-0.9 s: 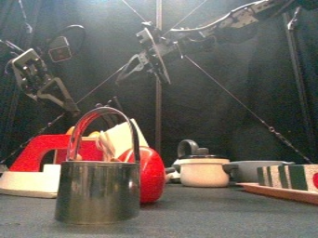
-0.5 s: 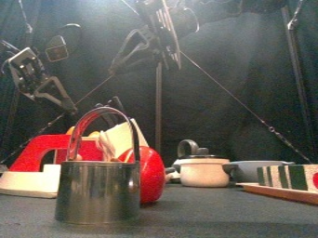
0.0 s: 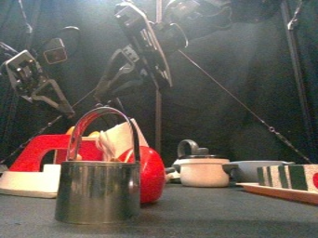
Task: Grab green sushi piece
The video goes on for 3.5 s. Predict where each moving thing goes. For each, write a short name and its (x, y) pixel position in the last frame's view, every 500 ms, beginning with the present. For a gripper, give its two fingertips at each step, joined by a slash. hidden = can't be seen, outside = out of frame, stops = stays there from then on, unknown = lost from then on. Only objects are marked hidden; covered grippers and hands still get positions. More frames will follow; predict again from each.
left gripper: (71, 117)/(74, 114) (71, 118)/(74, 115) (70, 119)/(73, 116) (69, 120)/(72, 117) (69, 120)/(72, 117) (67, 122)/(70, 119) (66, 123)/(69, 120) (66, 124)/(69, 121)
right gripper: (94, 97)/(99, 101) (82, 101)/(93, 107) (76, 110)/(86, 116) (142, 118)/(154, 124) (234, 136)/(256, 137) (256, 156)/(287, 157) (253, 172)/(283, 171) (261, 183)/(282, 179)

